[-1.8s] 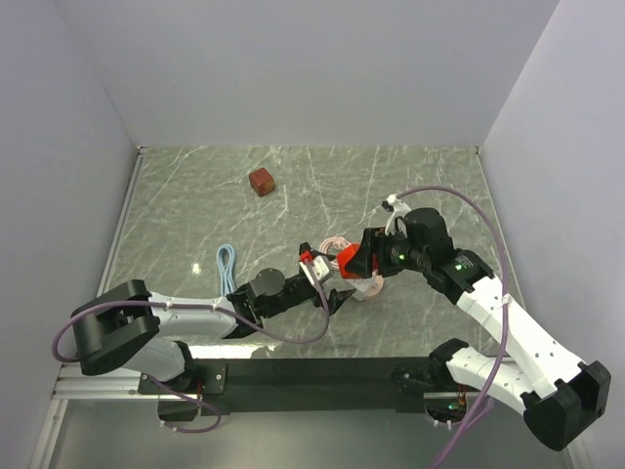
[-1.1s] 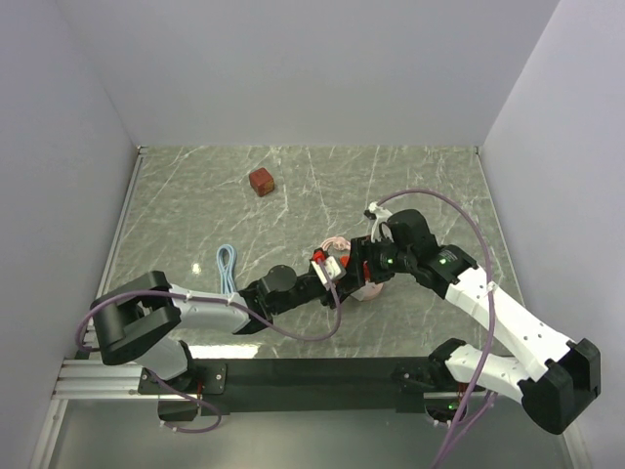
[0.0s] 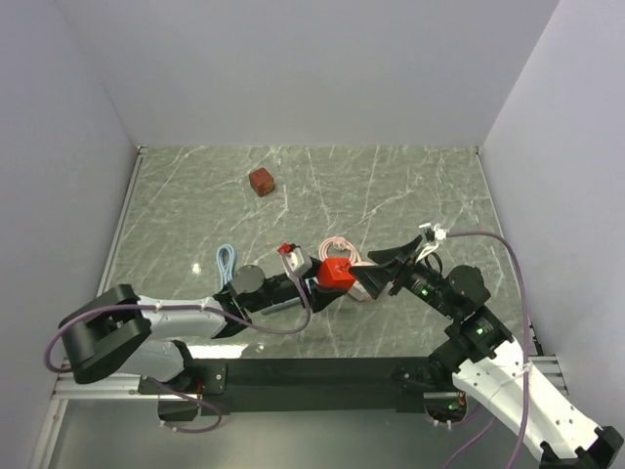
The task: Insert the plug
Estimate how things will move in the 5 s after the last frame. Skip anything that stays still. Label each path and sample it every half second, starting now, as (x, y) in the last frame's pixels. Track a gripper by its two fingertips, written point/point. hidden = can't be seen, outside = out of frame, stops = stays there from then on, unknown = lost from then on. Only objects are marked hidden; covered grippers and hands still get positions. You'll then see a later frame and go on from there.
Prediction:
red cube plug adapter: (336, 274) (327, 262) (329, 271) (331, 280) (331, 281) (331, 280) (333, 287) (330, 292) (327, 286) (327, 281) (332, 292)
robot's left gripper: (337, 268)/(347, 289) (328, 254)/(336, 272) (333, 268)/(338, 285) (336, 275)/(339, 293) (336, 277)/(339, 295) (336, 278)/(339, 296) (339, 283)/(341, 302) (333, 285)/(335, 308) (333, 279)/(336, 313) (330, 272)/(336, 308) (327, 272)/(331, 310)
robot's right gripper: (349, 267)/(367, 253) (344, 270)/(356, 250) (330, 277)/(336, 252) (332, 280)/(335, 261) (333, 286)/(336, 263) (335, 291)/(337, 266) (336, 292)/(337, 272) (336, 301)/(337, 277) (333, 294)/(336, 272) (331, 289)/(335, 266) (334, 301)/(337, 277)

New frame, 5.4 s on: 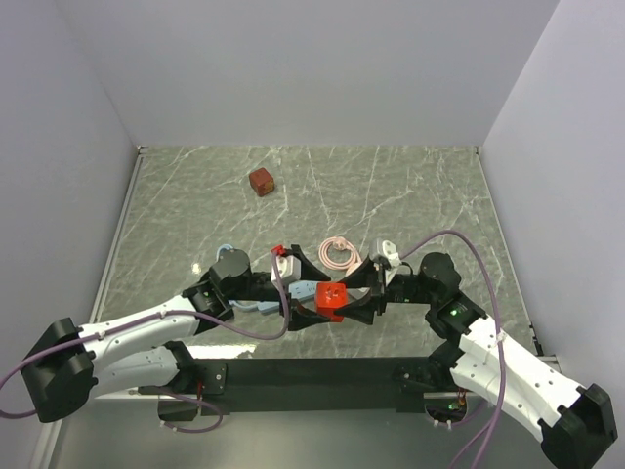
red cube plug adapter: (331, 300) (331, 303) (332, 298) (323, 288) (312, 274) (313, 271) (320, 275) (325, 279) (330, 292) (335, 293) (337, 295)
robot's left gripper: (330, 280)/(331, 318) (334, 293)/(332, 319) (335, 295)/(334, 318) (328, 280)/(331, 303) (308, 259)/(316, 281) (314, 262)/(319, 284) (320, 265)/(326, 286) (326, 270)/(331, 291) (333, 283)/(336, 306) (338, 284)/(341, 307) (340, 286)/(344, 308)
robot's right gripper: (334, 310)/(335, 285) (334, 314)/(334, 289) (334, 313)/(335, 289) (339, 303)/(346, 267) (339, 287)/(347, 257) (335, 287)/(336, 263) (335, 304)/(333, 275) (341, 308)/(339, 274) (345, 305)/(344, 270) (339, 305)/(337, 273) (335, 306)/(334, 280)

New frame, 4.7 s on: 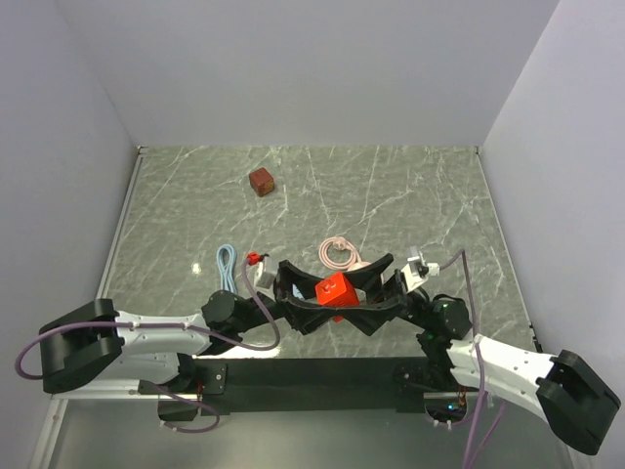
red cube plug adapter: (337, 294) (337, 295) (325, 298) (325, 302) (317, 286) (326, 285) (328, 285) (331, 282) (336, 280) (357, 272) (367, 262)
robot's left gripper: (339, 286)/(343, 308) (339, 287)/(343, 309) (328, 285)/(329, 313) (327, 290)/(331, 315) (320, 276)/(324, 299) (328, 273)/(329, 298) (332, 273)/(332, 299) (335, 269)/(336, 295) (337, 268)/(339, 293) (341, 274)/(344, 298) (318, 252)/(327, 288)
robot's right gripper: (336, 307)/(335, 276) (336, 306)/(334, 280) (357, 287)/(357, 287) (339, 299)/(340, 270) (349, 318)/(345, 276) (352, 307)/(347, 265) (346, 296)/(342, 257) (335, 296)/(328, 262) (339, 296)/(334, 271) (345, 302)/(342, 276) (373, 280)/(376, 254)

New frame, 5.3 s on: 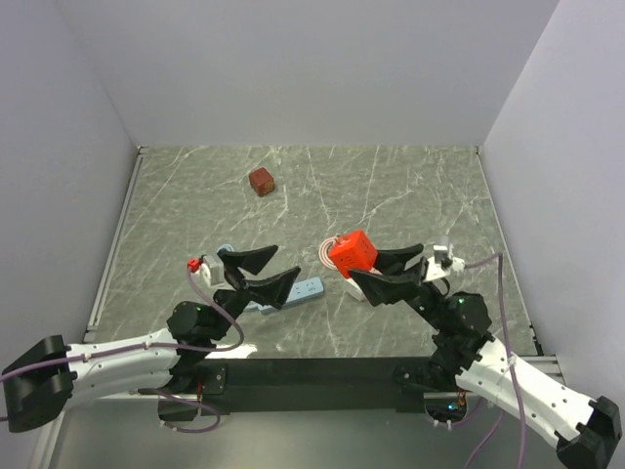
red cube plug adapter: (353, 254) (336, 251) (333, 256) (340, 260) (345, 268) (350, 275) stops
light blue power strip: (291, 294) (291, 294) (291, 294) (291, 294) (291, 294) (291, 294) (291, 293) (292, 291) (290, 283) (283, 264) (292, 257)
robot's left gripper: (277, 246)/(299, 266) (247, 260)/(275, 259) (255, 267)/(283, 266) (265, 282)/(293, 285) (270, 308)/(300, 307) (238, 320)/(272, 314) (237, 307)/(267, 298) (236, 296)/(263, 284) (239, 271)/(240, 271) (228, 234)/(228, 234) (261, 218)/(261, 218)
robot's right gripper: (348, 268)/(357, 249) (318, 256)/(336, 248) (328, 267)/(349, 259) (336, 269)/(355, 261) (341, 279)/(359, 269) (346, 286)/(362, 273) stops

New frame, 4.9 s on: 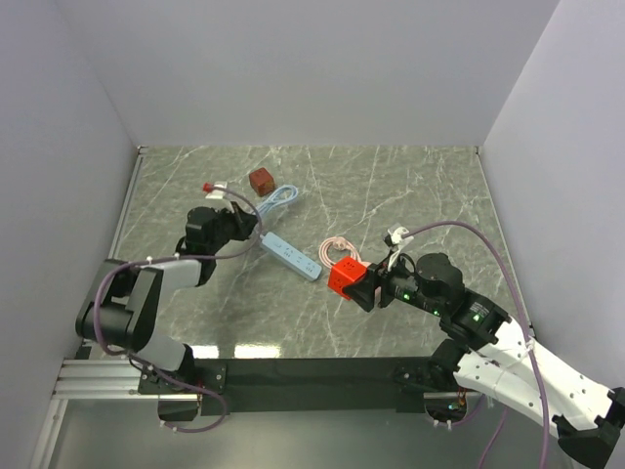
red cube plug adapter: (348, 277) (347, 275) (348, 276) (351, 280) (352, 281) (355, 280) (358, 277) (356, 278) (348, 278) (335, 282) (318, 299)
light blue power strip: (291, 256) (294, 261) (296, 265) (297, 265) (298, 265) (299, 269) (300, 277) (304, 288) (307, 296) stops
robot's left gripper: (257, 217)/(257, 217) (256, 224)/(276, 226) (274, 238)/(303, 235) (259, 252)/(287, 242) (252, 239)/(273, 230) (262, 231)/(263, 231) (281, 223)/(281, 223) (299, 238)/(299, 239) (307, 247)/(307, 247) (295, 235)/(317, 249) (276, 241)/(299, 247)
robot's right gripper: (343, 288)/(359, 275) (344, 286)/(360, 273) (341, 288)/(357, 275) (346, 292)/(360, 277) (347, 294)/(360, 279) (348, 292)/(362, 277) (351, 289)/(366, 275) (353, 289)/(368, 276) (344, 289)/(362, 277) (330, 293)/(348, 280) (317, 309)/(330, 289)

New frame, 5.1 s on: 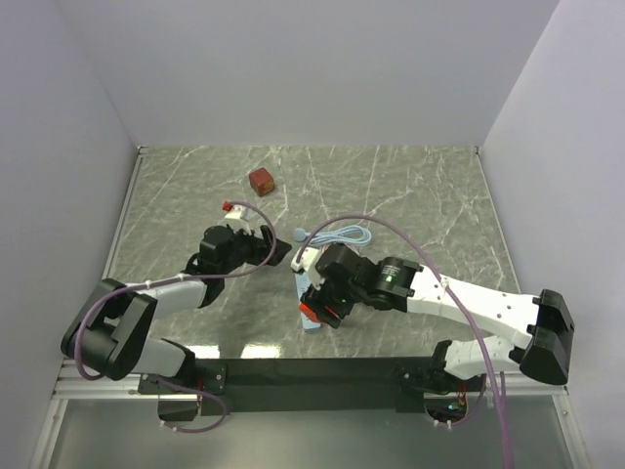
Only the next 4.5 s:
robot's right gripper: (319, 318)/(331, 296) (317, 315)/(326, 291) (324, 317)/(330, 292) (322, 321)/(326, 296) (320, 325)/(322, 299) (322, 323)/(324, 297) (323, 327)/(324, 301) stops

